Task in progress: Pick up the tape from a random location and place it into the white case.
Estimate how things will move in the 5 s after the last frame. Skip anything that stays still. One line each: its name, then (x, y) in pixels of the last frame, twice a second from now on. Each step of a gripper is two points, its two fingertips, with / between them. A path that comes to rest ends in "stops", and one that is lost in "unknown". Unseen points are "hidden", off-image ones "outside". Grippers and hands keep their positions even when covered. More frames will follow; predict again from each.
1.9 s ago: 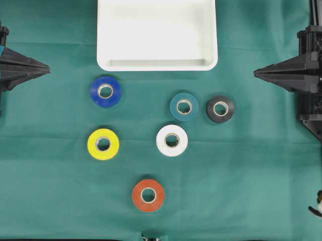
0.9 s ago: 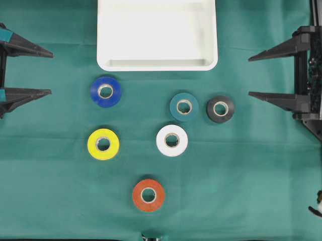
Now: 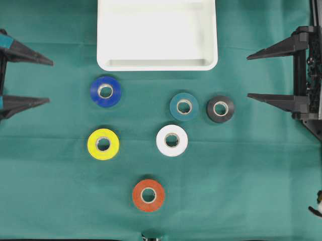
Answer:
robot's left gripper: (56, 60)/(50, 105) (50, 104)/(31, 149) (51, 113)/(30, 158) (79, 124)/(59, 170) (134, 156)/(113, 204) (164, 172)/(143, 220) (165, 170)/(148, 216) (168, 170)/(154, 215) (164, 167)/(150, 212) (163, 166)/(149, 210) (162, 167)/(150, 206)
robot's right gripper: (252, 99)/(250, 55) (252, 99)/(250, 55) (252, 99)/(250, 56) (251, 99)/(249, 56) (251, 99)/(249, 56) (250, 100)/(248, 57) (250, 100)/(248, 57) (250, 100)/(248, 58) (249, 101)/(246, 58) stops

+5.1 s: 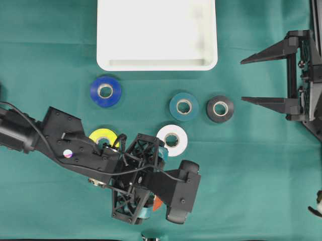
red tape roll: (148, 195) (148, 195) (148, 195) (148, 195) (147, 193) (146, 193) (145, 193) (143, 194) (139, 198) (134, 201) (132, 201)
robot's left gripper: (161, 167)/(149, 205) (163, 164)/(152, 200) (162, 172)/(150, 206) (159, 170)/(147, 201) (153, 173)/(147, 190) (151, 178)/(148, 185) (151, 178)/(148, 185) (153, 179)/(150, 188) (148, 178)/(145, 188) (146, 179)/(142, 189) (143, 177)/(138, 188)
robot's right gripper: (246, 102)/(244, 60) (242, 103)/(240, 62) (242, 103)/(240, 62) stops

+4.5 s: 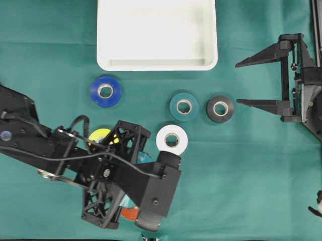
red tape roll: (133, 202) (132, 201) (131, 201) (133, 189) (139, 134) (126, 66) (115, 33) (135, 32) (165, 30) (170, 35) (165, 37)
robot's left gripper: (146, 178)/(142, 189) (143, 177)/(139, 188) (143, 176)/(139, 188) (144, 174)/(140, 185) (146, 116)/(144, 127) (126, 42)/(128, 53) (110, 17)/(113, 27) (135, 15)/(138, 24) (168, 11)/(170, 20) (173, 20)/(176, 29) (167, 28)/(169, 36)

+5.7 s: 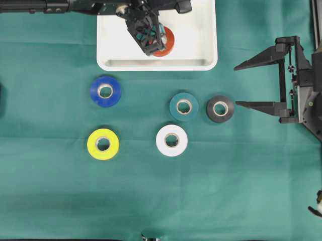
robot's left gripper: (159, 27)/(161, 34) (156, 26)/(159, 33) (154, 14)/(164, 43) (152, 16)/(161, 45) (145, 2)/(155, 34) outside/(151, 23) (146, 8)/(154, 45) (155, 83)/(153, 123) (133, 74)/(131, 115) (75, 58)/(73, 102) (53, 66)/(50, 105)

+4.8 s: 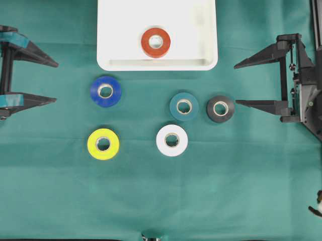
robot's left gripper: (59, 63)/(56, 104) (47, 67)/(44, 106) (47, 67)/(44, 106) stops
robot's right gripper: (239, 104)/(237, 64) (238, 105)/(236, 65) (235, 104)/(233, 64) (194, 104)/(192, 63) (129, 107)/(128, 65) (83, 106)/(82, 63) (81, 108)/(81, 66) (91, 111)/(93, 74) (101, 111)/(103, 74) (104, 109)/(106, 72) (104, 109)/(106, 73)

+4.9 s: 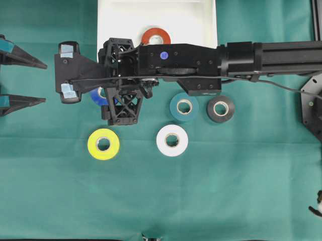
blue tape roll: (106, 91) (106, 91) (106, 91) (106, 91) (106, 91) (105, 93) (104, 96) (103, 90) (103, 84) (106, 74) (108, 64)
robot's right gripper: (104, 109)/(106, 72) (101, 112)/(103, 77) (100, 112)/(102, 79) (100, 116)/(101, 84) (102, 119)/(104, 89) (101, 116)/(103, 95) (101, 111)/(102, 100) (101, 111)/(102, 99) (100, 101)/(101, 89) (101, 93)/(103, 79) (106, 85)/(108, 70)

